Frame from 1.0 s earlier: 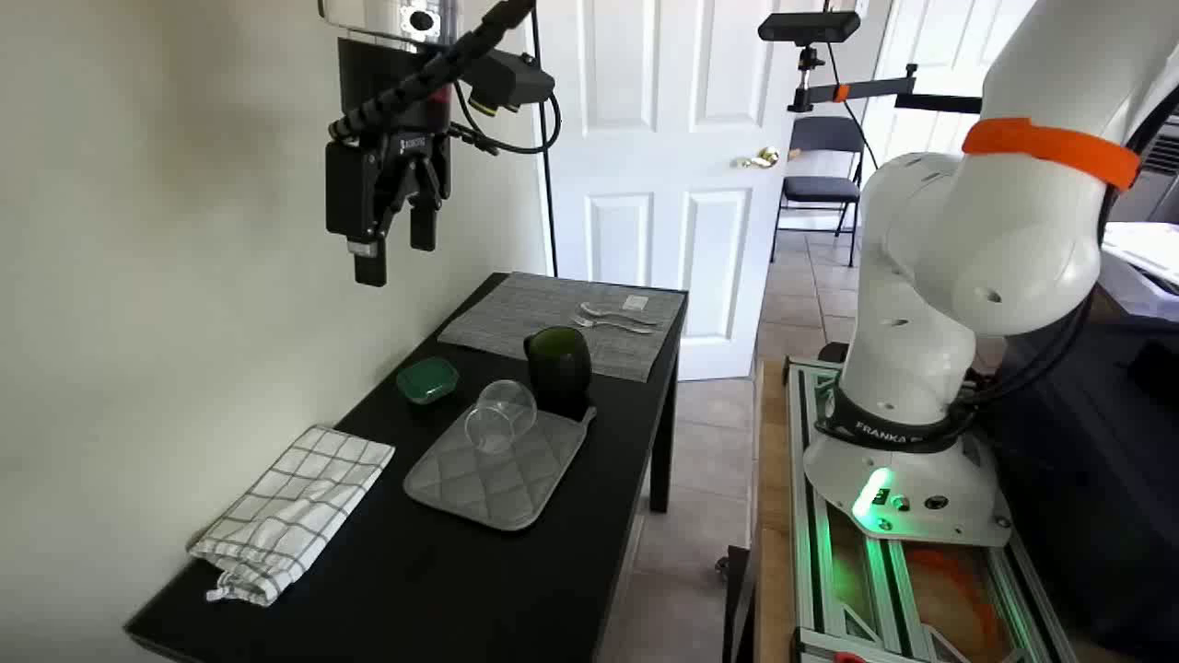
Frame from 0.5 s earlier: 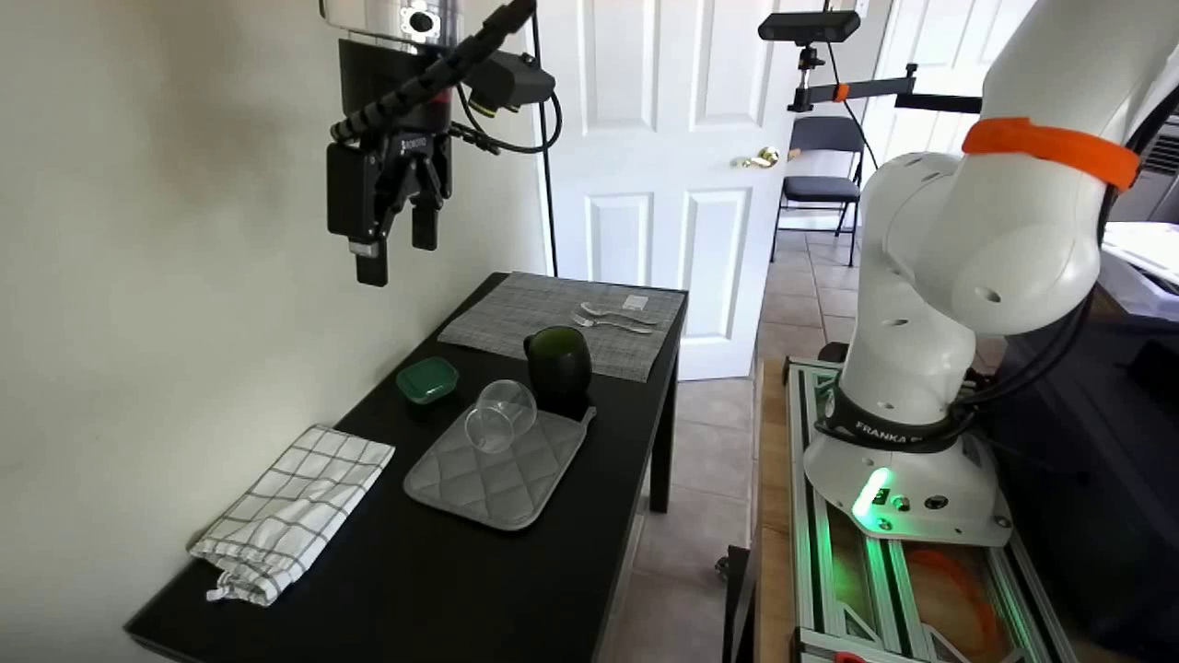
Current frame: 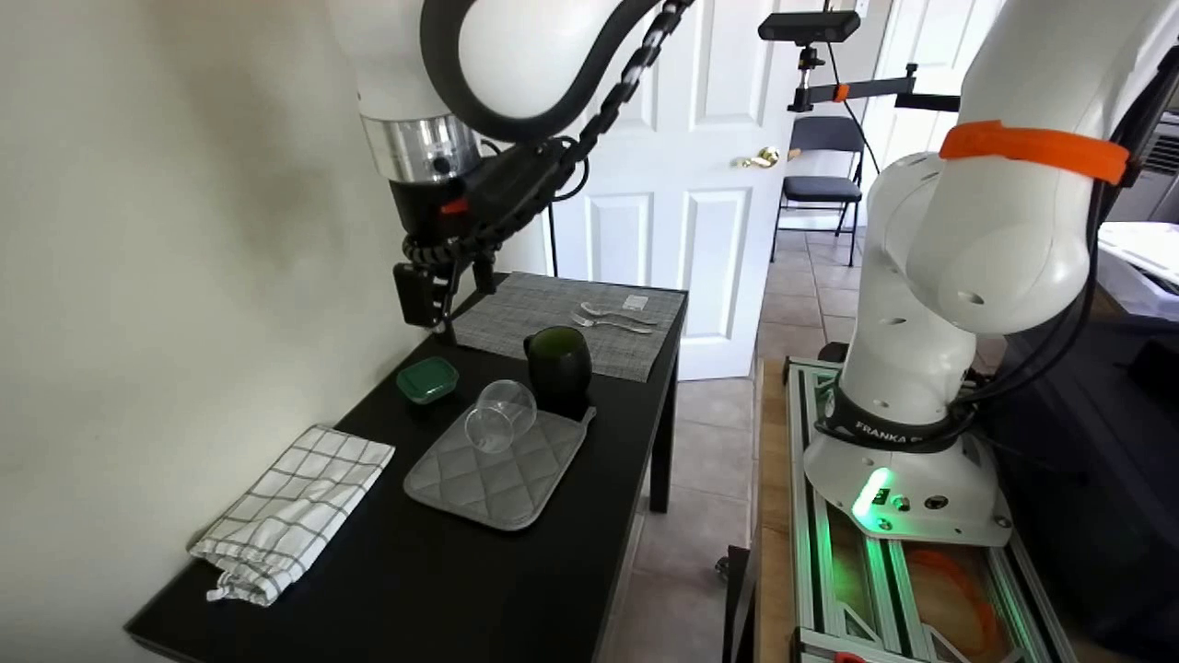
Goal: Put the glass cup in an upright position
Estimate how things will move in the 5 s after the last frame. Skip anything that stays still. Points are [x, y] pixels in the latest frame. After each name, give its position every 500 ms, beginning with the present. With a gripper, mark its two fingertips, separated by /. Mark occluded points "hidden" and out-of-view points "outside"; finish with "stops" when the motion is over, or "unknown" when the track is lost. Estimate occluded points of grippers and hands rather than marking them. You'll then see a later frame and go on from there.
gripper: [486, 293]/[450, 341] [506, 319]/[478, 375] [514, 334]/[492, 392] [515, 344]/[496, 403] [512, 356]/[495, 414] [508, 364]/[494, 416] [502, 371]/[488, 422] [499, 372]/[486, 423] [497, 378]/[485, 417] [495, 381]/[486, 413] [492, 386]/[488, 399]

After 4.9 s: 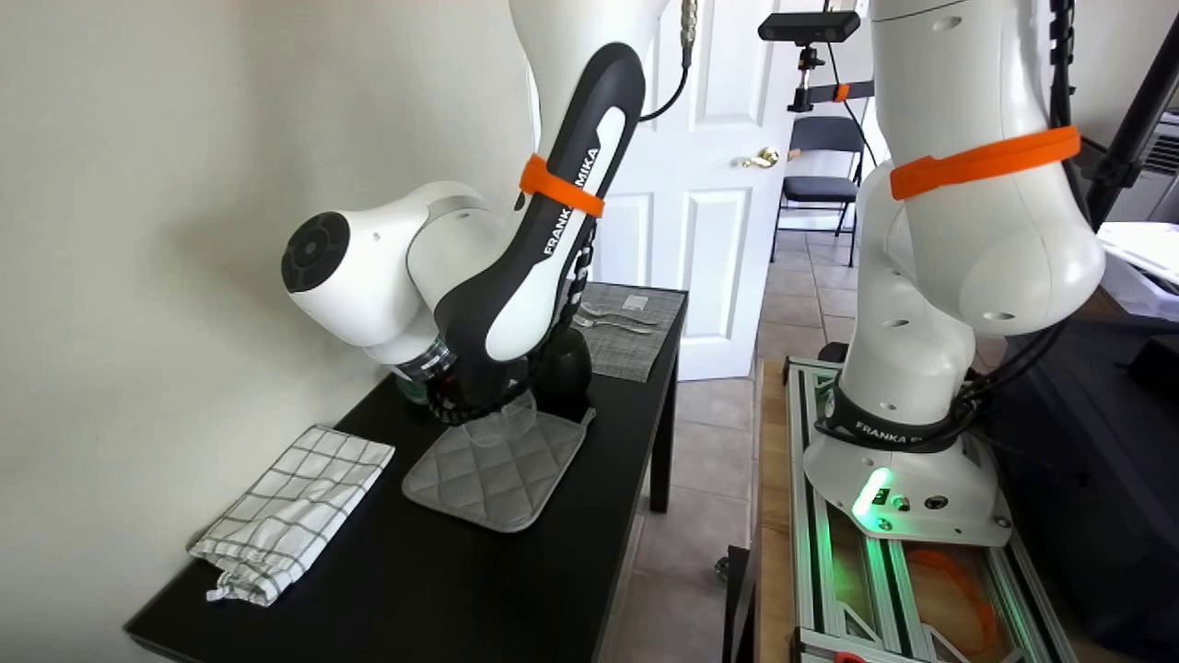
clear glass cup: [501, 411] [496, 407] [496, 407] [470, 407] [452, 440] [467, 451] [481, 448] stops
gripper: [492, 388]/[488, 403] [492, 379]/[490, 387] [496, 373]/[495, 376] [473, 367]/[472, 370] [459, 398]/[458, 401] [480, 411]/[479, 413] [495, 409]/[493, 411] [503, 405]/[501, 407] [494, 406]/[492, 409] [496, 377]/[471, 405] [482, 319]/[433, 359]

